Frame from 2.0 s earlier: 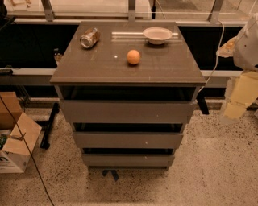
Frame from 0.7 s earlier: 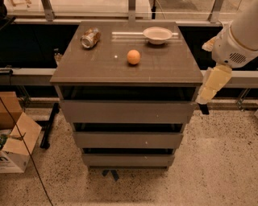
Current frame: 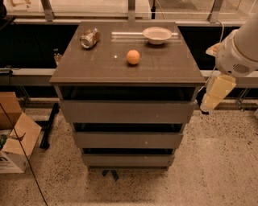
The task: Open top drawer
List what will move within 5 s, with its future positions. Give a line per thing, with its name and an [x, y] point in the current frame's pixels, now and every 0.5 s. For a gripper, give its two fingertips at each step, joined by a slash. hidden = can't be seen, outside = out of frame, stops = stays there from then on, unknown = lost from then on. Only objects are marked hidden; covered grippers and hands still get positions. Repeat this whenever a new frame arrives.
white gripper with yellow fingers: [206, 52]/[204, 110] [206, 66]/[203, 121] [208, 76]/[201, 128] [207, 76]/[201, 128] [205, 79]/[197, 130] [201, 83]/[193, 132] [197, 89]/[188, 134] [193, 90]/[184, 134] [185, 92]/[172, 134] [176, 95]/[163, 134] [168, 96]/[157, 130]

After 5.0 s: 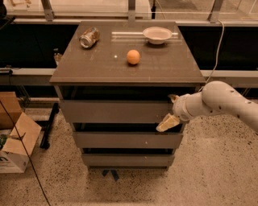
gray top drawer: [127, 107] [127, 109] [127, 113] [127, 113] [127, 113] [127, 112] [127, 112] [127, 113] [127, 114] stops
white gripper with yellow fingers: [168, 96]/[157, 130] [167, 101]/[160, 122] [167, 111]/[164, 120] [167, 111]/[164, 120] [166, 111]/[164, 120] [167, 109]/[164, 126] [171, 101]/[169, 140] [169, 109]/[170, 141] [169, 112]/[170, 133] [170, 114]/[171, 128] [170, 115]/[171, 128]

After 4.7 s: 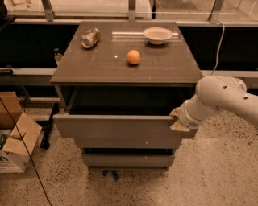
gray top drawer: [127, 115] [127, 115] [127, 115] [127, 115] [127, 115] [127, 115] [127, 116] [127, 118] [127, 121] stops
white gripper with yellow fingers: [170, 114]/[171, 128] [170, 115]/[171, 128] [170, 115]/[171, 133] [169, 112]/[172, 141] [165, 104]/[172, 148] [164, 107]/[170, 146] [165, 115]/[168, 139] [167, 121]/[168, 135] [169, 123]/[171, 144] [171, 124]/[175, 154] [172, 123]/[179, 163]

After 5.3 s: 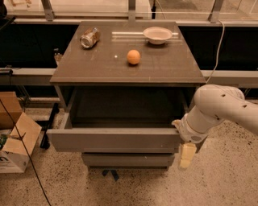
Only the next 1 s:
gray top drawer: [127, 122] [127, 126] [127, 129]
white gripper with yellow fingers: [172, 123]/[182, 169] [174, 132]/[180, 162] [176, 140]/[177, 156]

